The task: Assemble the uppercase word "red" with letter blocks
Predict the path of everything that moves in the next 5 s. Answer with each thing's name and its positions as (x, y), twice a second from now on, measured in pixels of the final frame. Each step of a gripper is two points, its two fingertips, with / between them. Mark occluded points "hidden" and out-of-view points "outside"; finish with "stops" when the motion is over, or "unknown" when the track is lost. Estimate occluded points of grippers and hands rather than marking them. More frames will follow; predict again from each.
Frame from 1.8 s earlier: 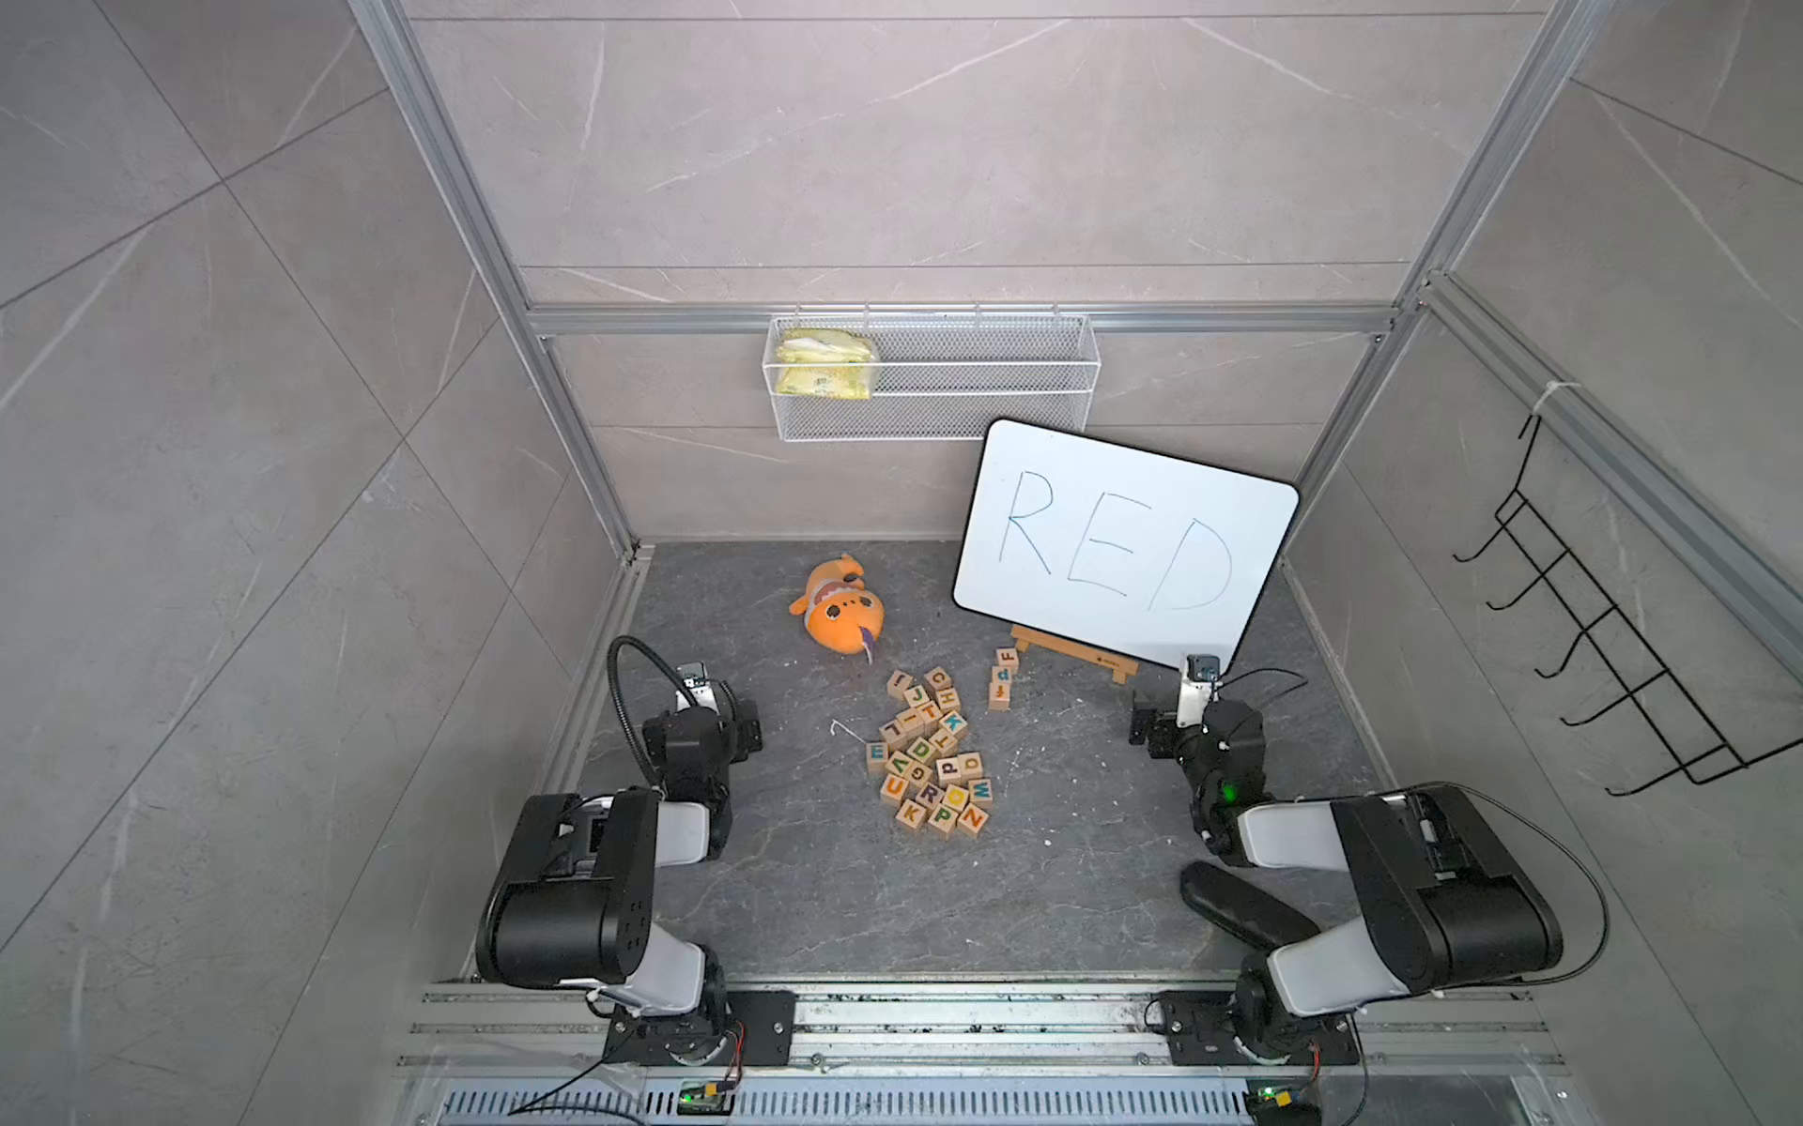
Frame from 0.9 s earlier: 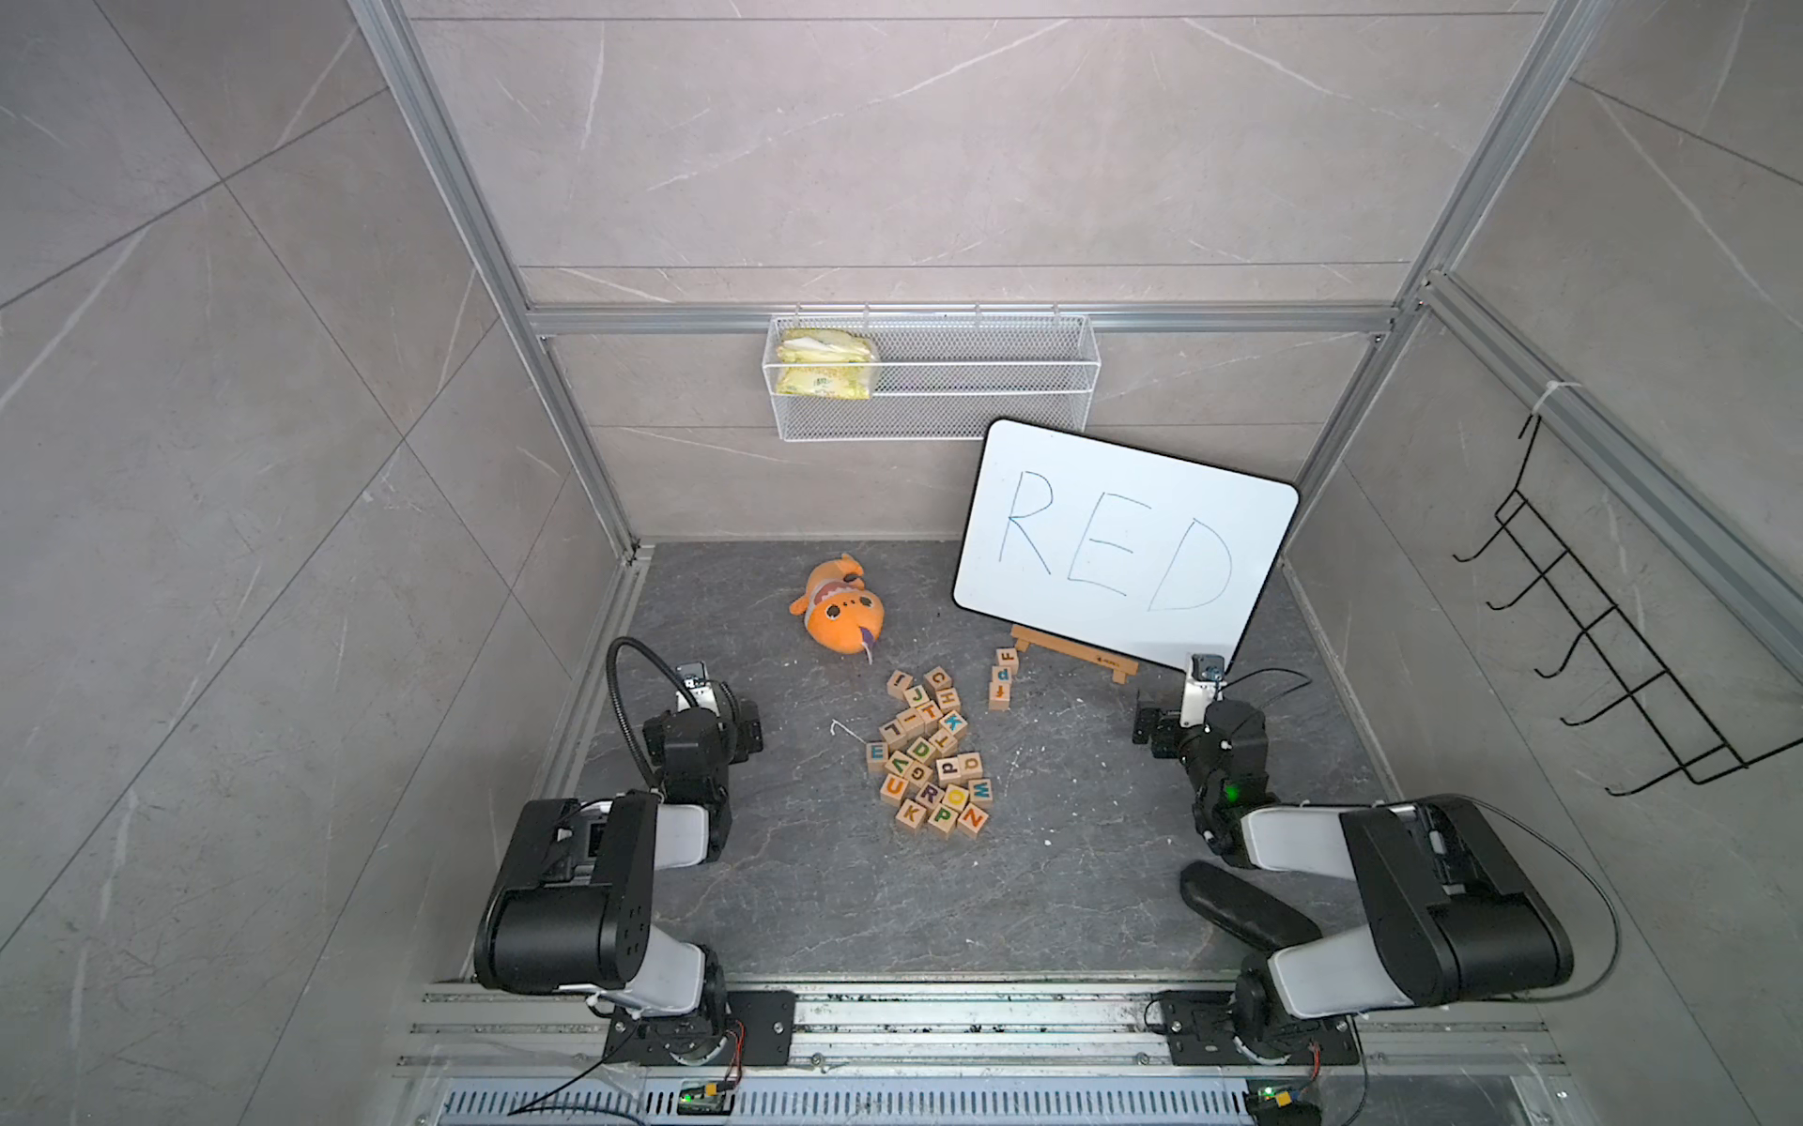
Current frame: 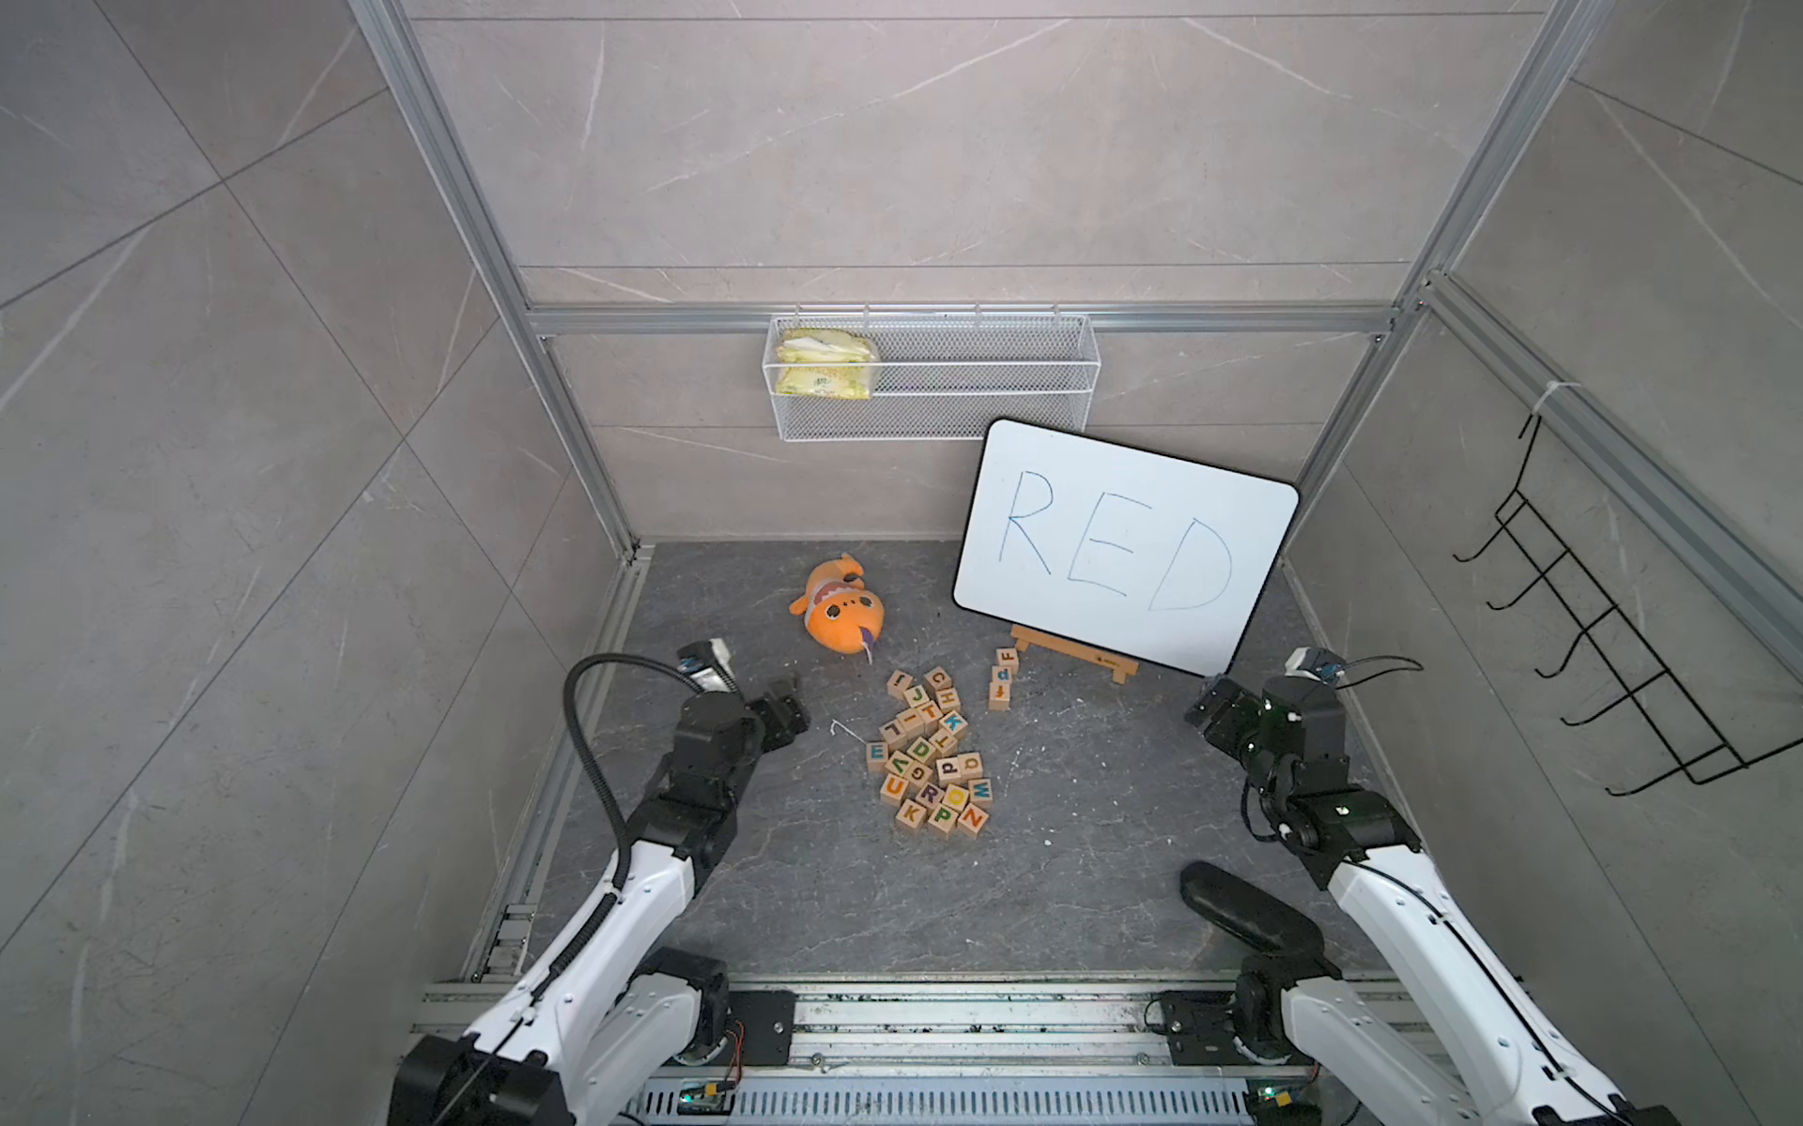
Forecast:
robot's left gripper: (742, 690)/(796, 672) (868, 740)/(925, 762) (852, 741)/(910, 762) (849, 742)/(907, 762) (843, 742)/(900, 760) (831, 743)/(889, 758) stops
robot's right gripper: (1204, 682)/(1271, 722) (1133, 698)/(1192, 712) (1064, 729)/(1124, 722) (1067, 726)/(1124, 720) (1053, 732)/(1105, 722) (978, 781)/(1008, 759) (916, 799)/(940, 772) stops

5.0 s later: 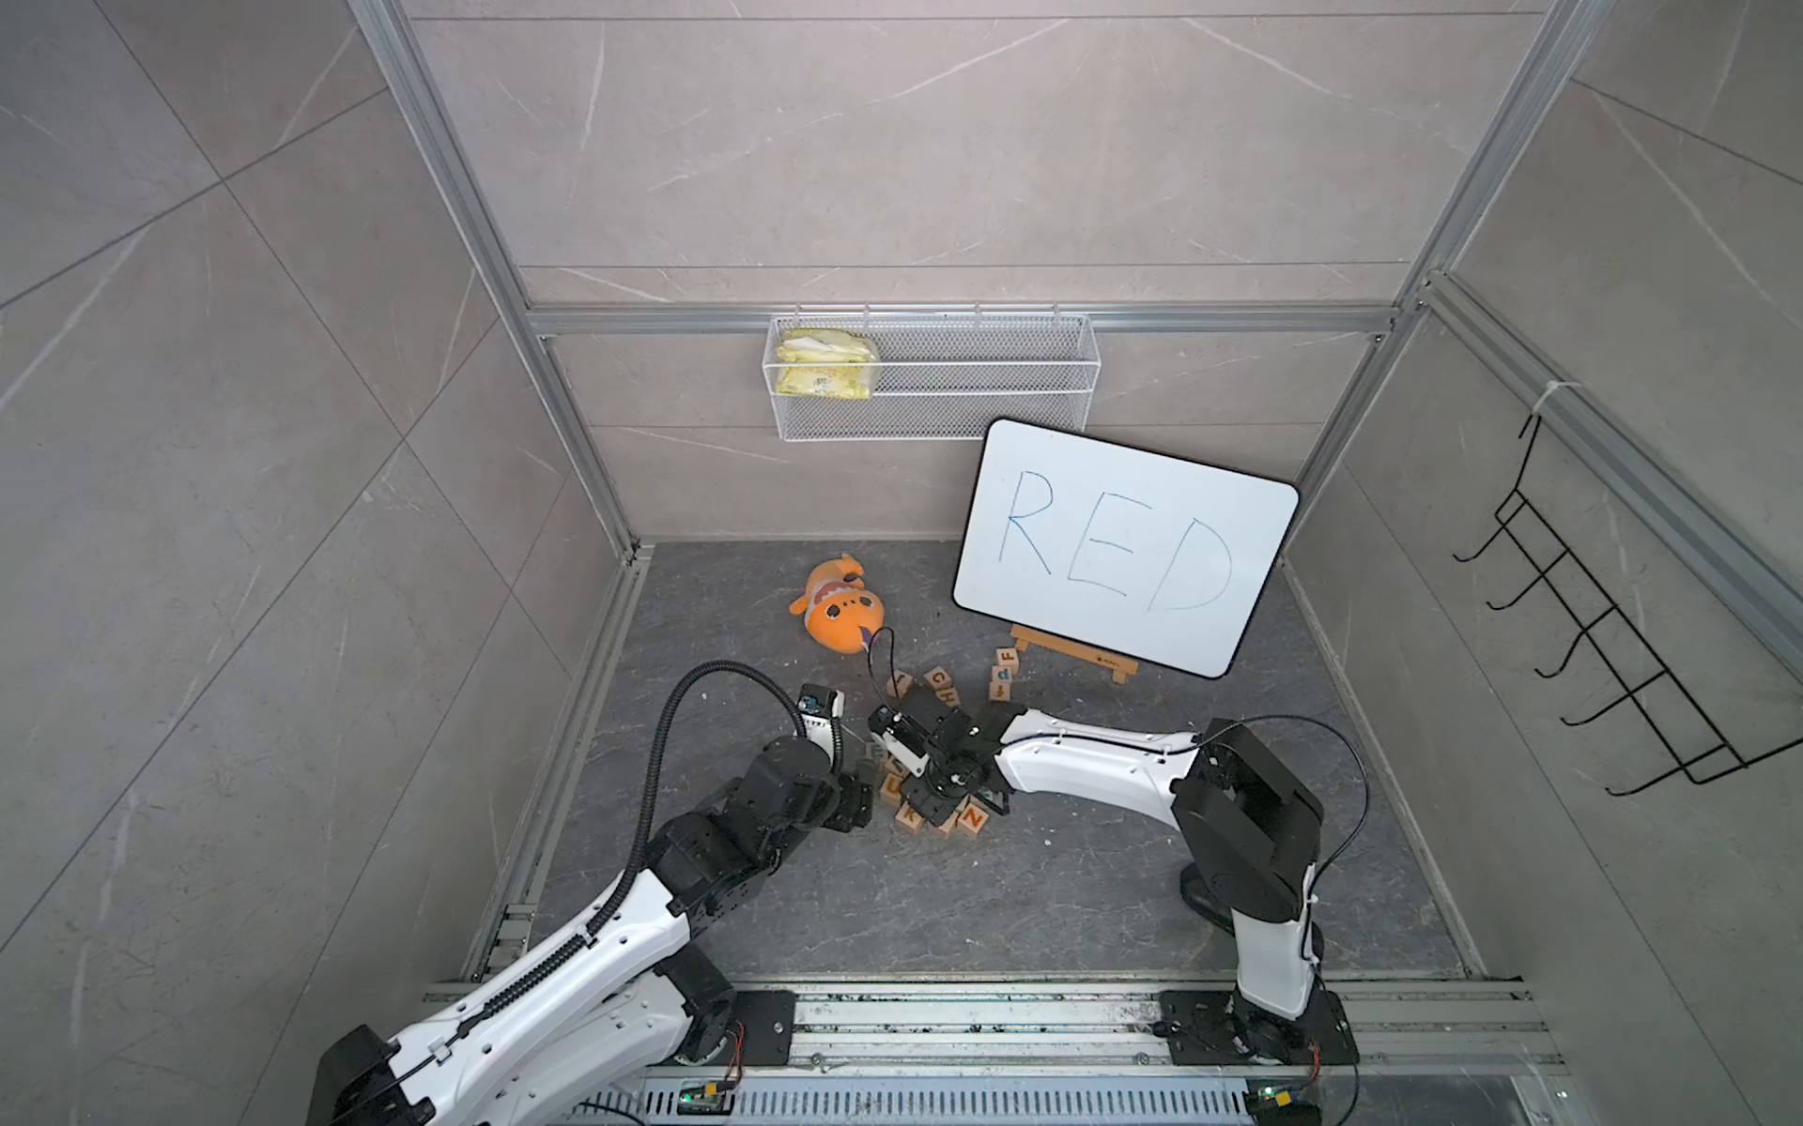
robot's right gripper: (918, 800)/(935, 779) (917, 800)/(937, 776) (924, 808)/(941, 787) (925, 806)/(939, 789) (937, 773)/(953, 756) (978, 846)/(978, 819) (1052, 819)/(1048, 795) (1048, 829)/(1045, 807) (1043, 821)/(1040, 799) (1045, 828)/(1039, 795) (1031, 782)/(1042, 709)

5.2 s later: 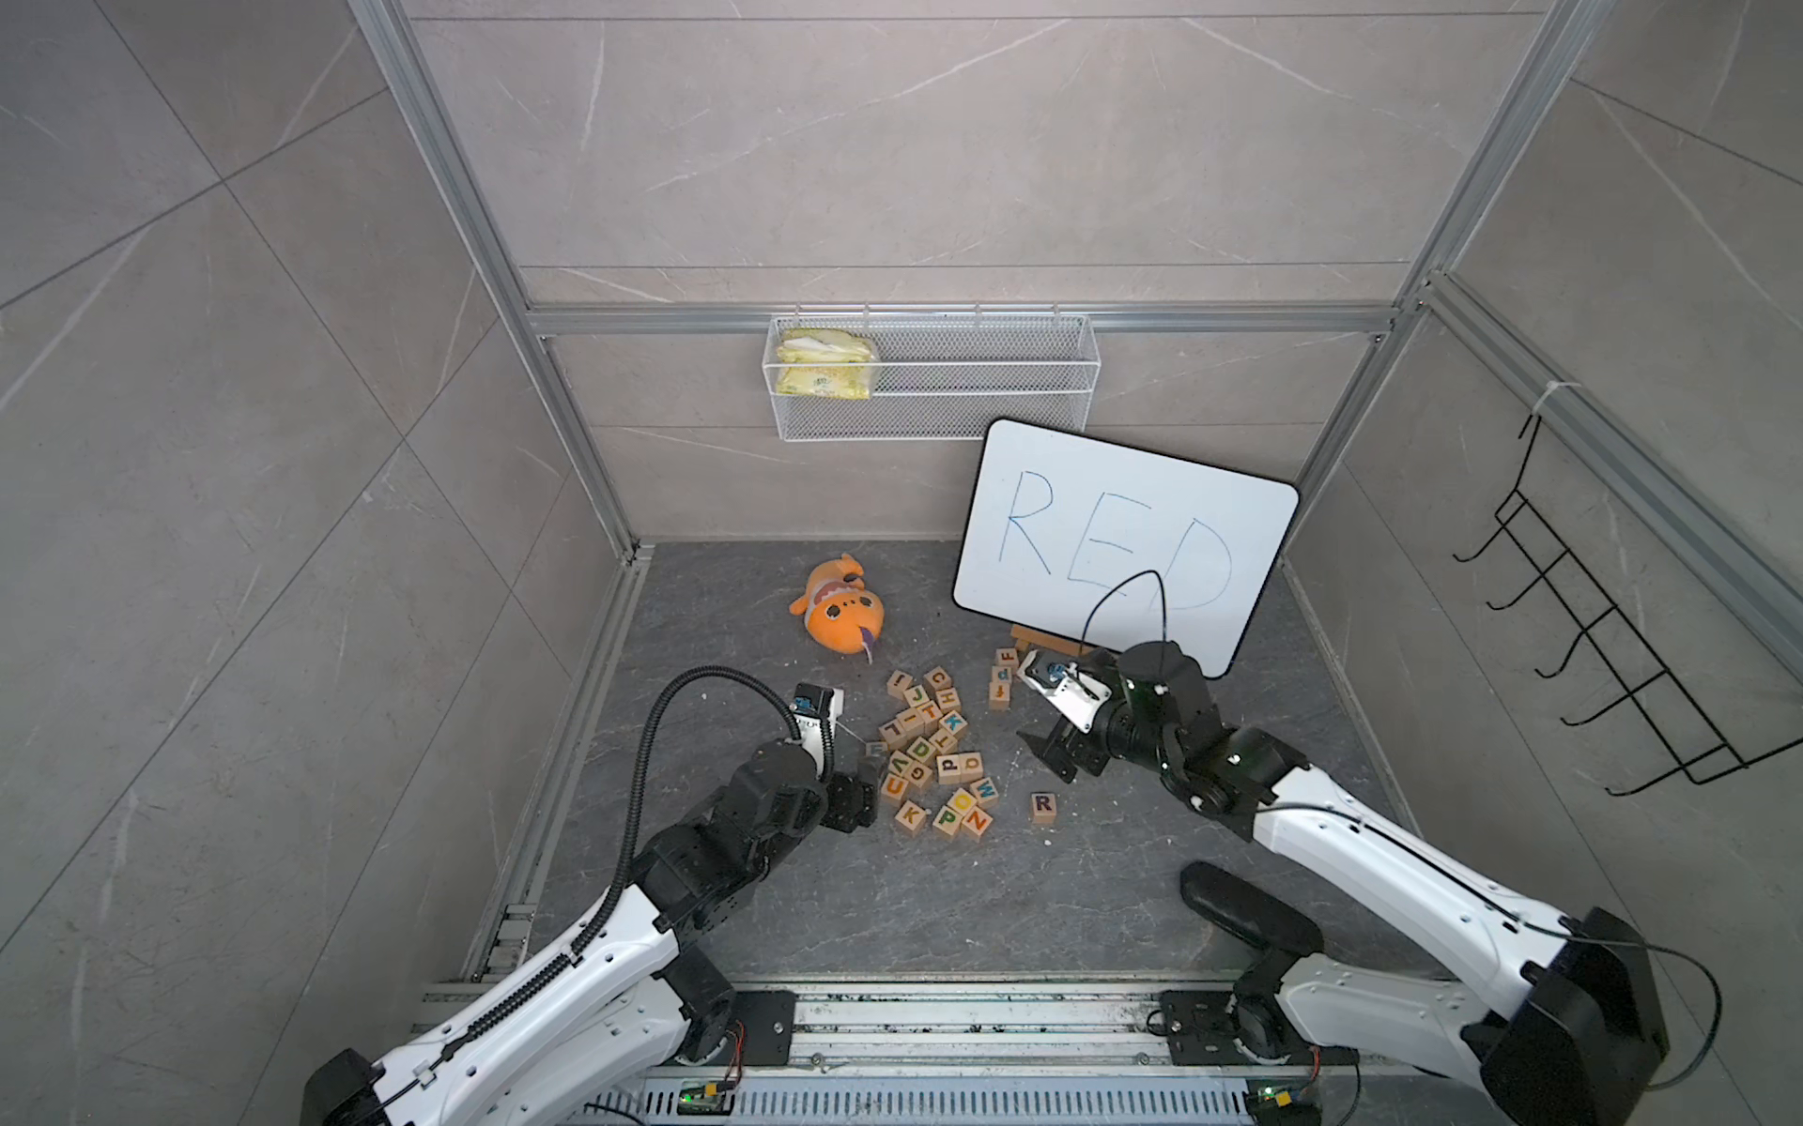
robot's left gripper: (830, 738)/(886, 754) (832, 744)/(887, 759) (833, 745)/(886, 760) (817, 742)/(863, 753) (797, 760)/(845, 767) (793, 767)/(842, 773) (791, 767)/(841, 773) (790, 766)/(840, 772) (791, 771)/(841, 778) (832, 771)/(877, 785) (868, 786)/(910, 802)
robot's right gripper: (1020, 733)/(1061, 667) (1043, 709)/(1109, 683) (1051, 699)/(1101, 692) (890, 722)/(919, 712) (850, 741)/(874, 733) (859, 750)/(884, 742) (861, 752)/(887, 744) (860, 753)/(881, 746) (858, 755)/(878, 749) (956, 704)/(978, 701) (1092, 746)/(1117, 744)

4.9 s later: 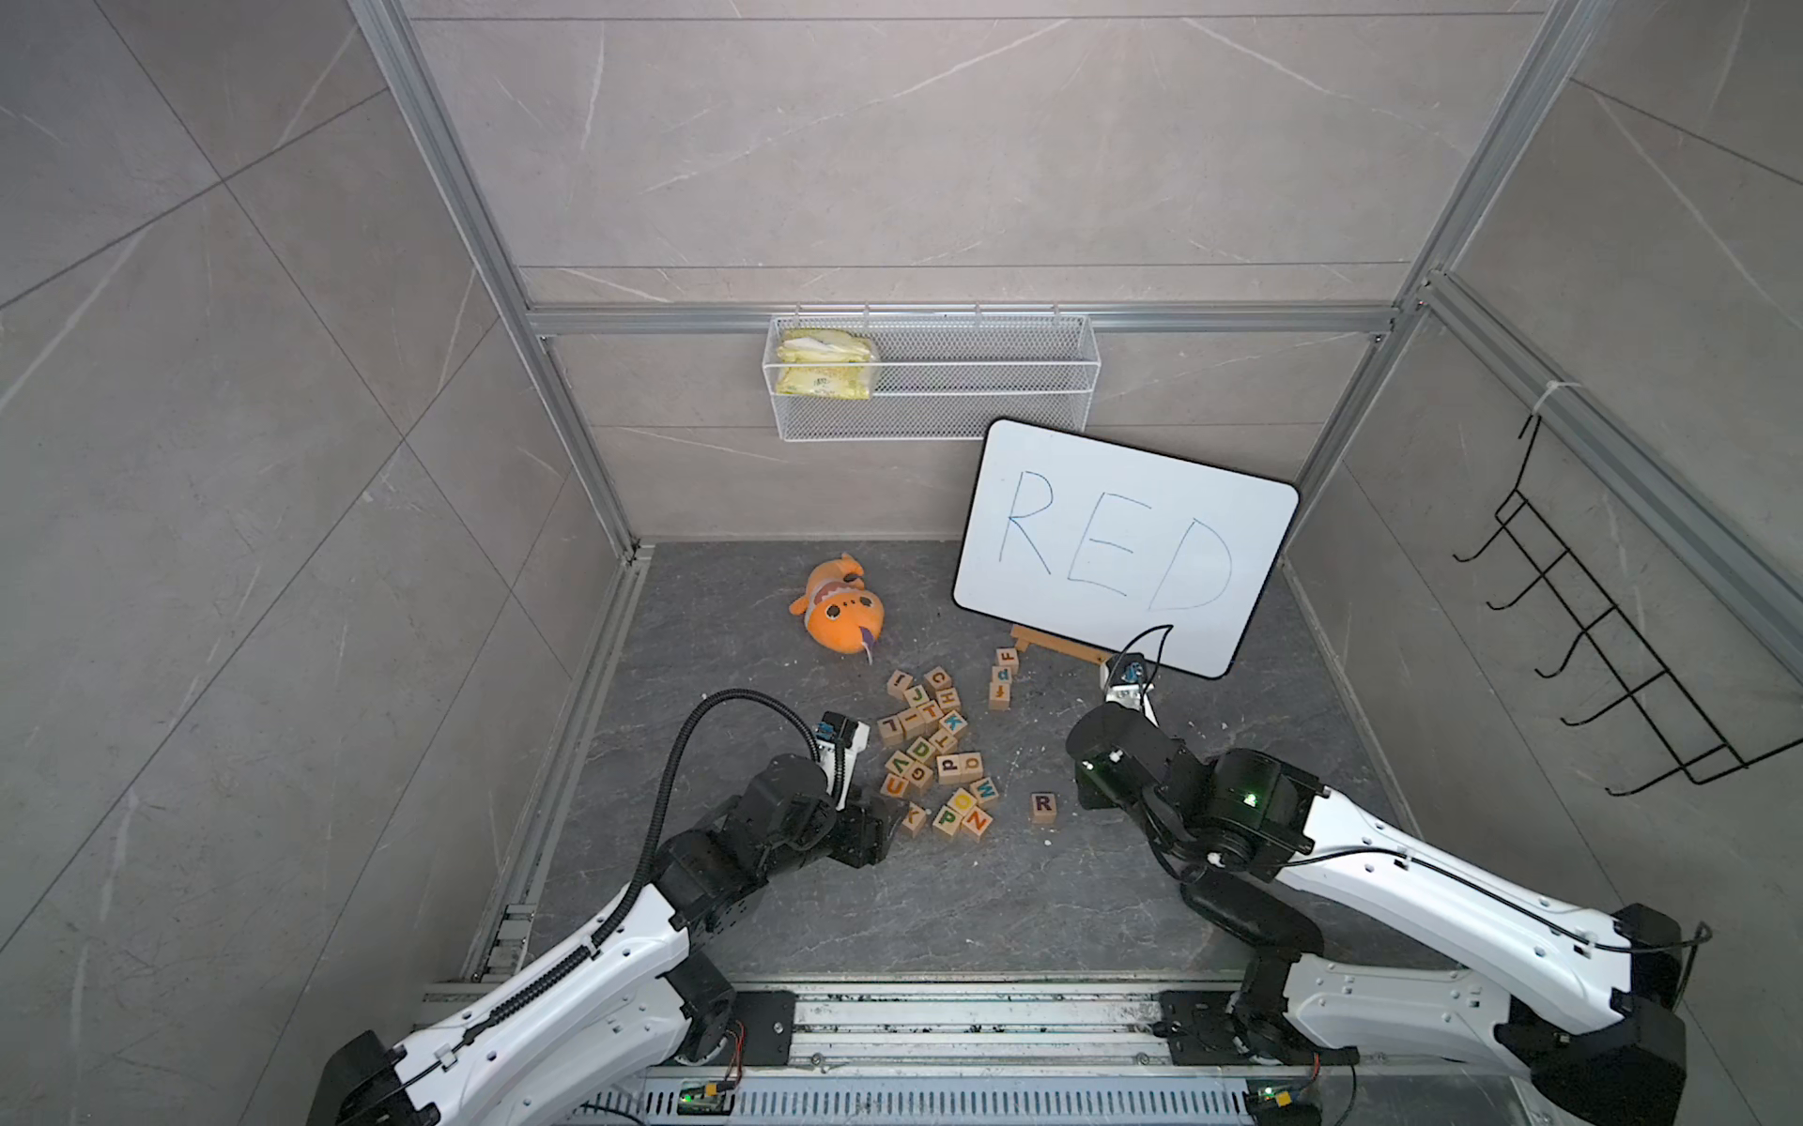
robot's right gripper: (1088, 741)/(1113, 738) (1092, 799)/(1115, 797) (1072, 799)/(1094, 799) (1071, 801)/(1092, 801) (1070, 801)/(1091, 801) (1066, 802)/(1093, 802) (1063, 801)/(1094, 801) (1073, 790)/(1104, 790) (1084, 776)/(1114, 775) (958, 720)/(989, 722) (892, 733)/(921, 739)

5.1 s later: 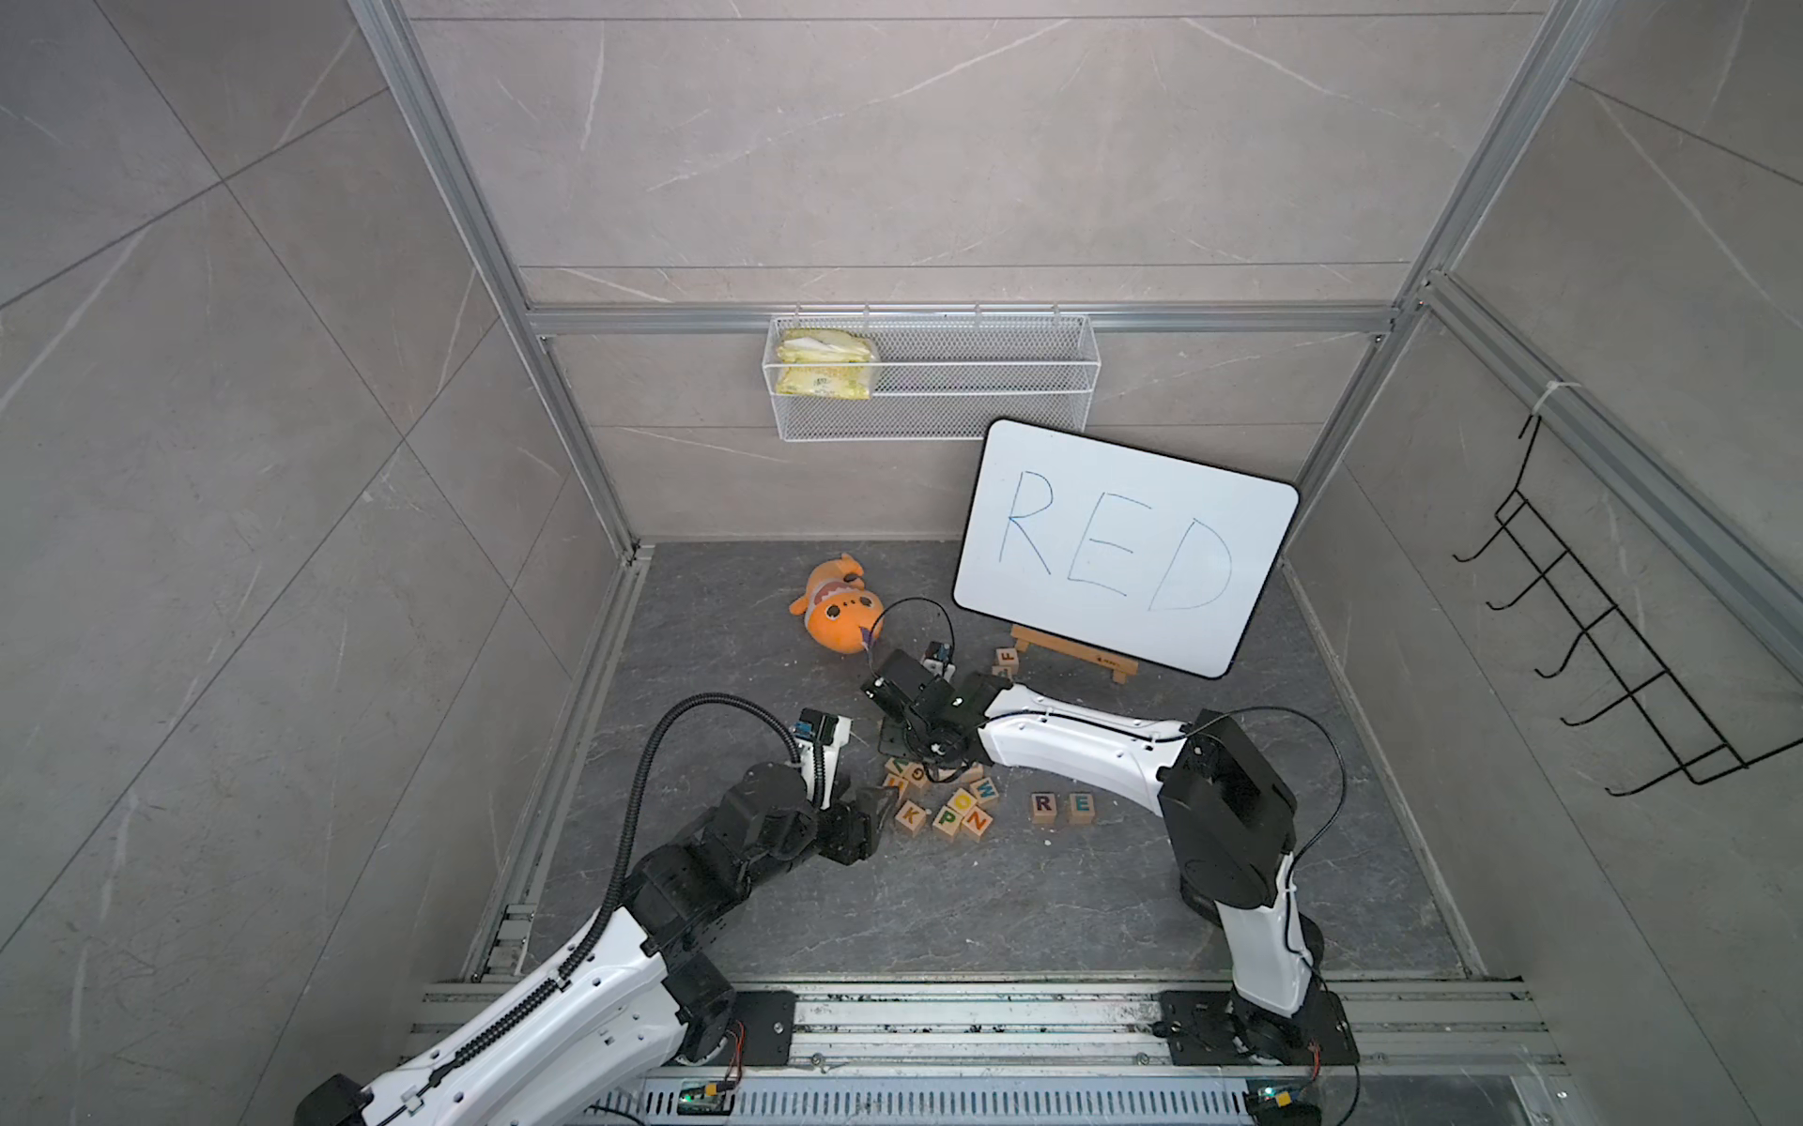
robot's left gripper: (854, 774)/(896, 789) (854, 773)/(896, 790) (855, 774)/(897, 790) (854, 774)/(895, 791) (854, 774)/(895, 791) (853, 774)/(894, 790) (852, 773)/(894, 790) (852, 773)/(894, 790) (857, 777)/(897, 795) (888, 796)/(925, 815) (892, 794)/(929, 815)
robot's right gripper: (893, 734)/(922, 740) (901, 730)/(929, 739) (904, 737)/(931, 747) (908, 739)/(936, 749) (912, 740)/(942, 751) (901, 735)/(930, 745) (903, 740)/(929, 748) (903, 741)/(925, 748) (920, 717)/(941, 720) (1065, 725)/(1088, 722) (1137, 792)/(1159, 794)

